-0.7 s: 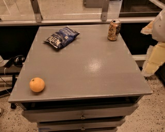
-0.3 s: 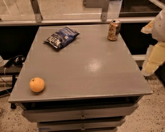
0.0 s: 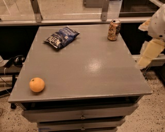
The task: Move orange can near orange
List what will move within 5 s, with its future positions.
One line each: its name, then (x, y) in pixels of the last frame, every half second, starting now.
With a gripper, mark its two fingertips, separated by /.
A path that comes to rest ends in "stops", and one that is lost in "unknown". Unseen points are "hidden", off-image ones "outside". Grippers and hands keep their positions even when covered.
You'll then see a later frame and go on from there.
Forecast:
orange soda can: (114, 30) (114, 30) (114, 30) (114, 30) (114, 30) (114, 30) (114, 30) (116, 28) (117, 26) (115, 27) (107, 35)
robot gripper with yellow fingers: (138, 67)/(139, 28) (124, 55)/(132, 24) (114, 47)/(125, 23) (108, 40)/(119, 24) (106, 36)/(115, 24) (106, 34)/(114, 24) (108, 34)/(114, 25) (110, 33)/(113, 27) (111, 31)/(114, 26) (109, 34)/(112, 28) (104, 45)/(106, 35)

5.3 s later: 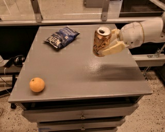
orange soda can: (102, 41) (95, 51) (89, 57) (82, 59) (68, 66) (62, 71) (56, 73) (54, 73) (54, 71) (56, 72) (56, 72)
robot gripper with yellow fingers: (100, 53)/(102, 41) (93, 64)/(95, 50) (89, 71)/(89, 56) (82, 74)/(81, 58) (69, 79)/(67, 64) (62, 83)/(61, 68) (56, 85)/(55, 71) (55, 84)/(53, 70) (54, 82)/(53, 69) (57, 88)/(53, 64) (66, 92)/(60, 59)

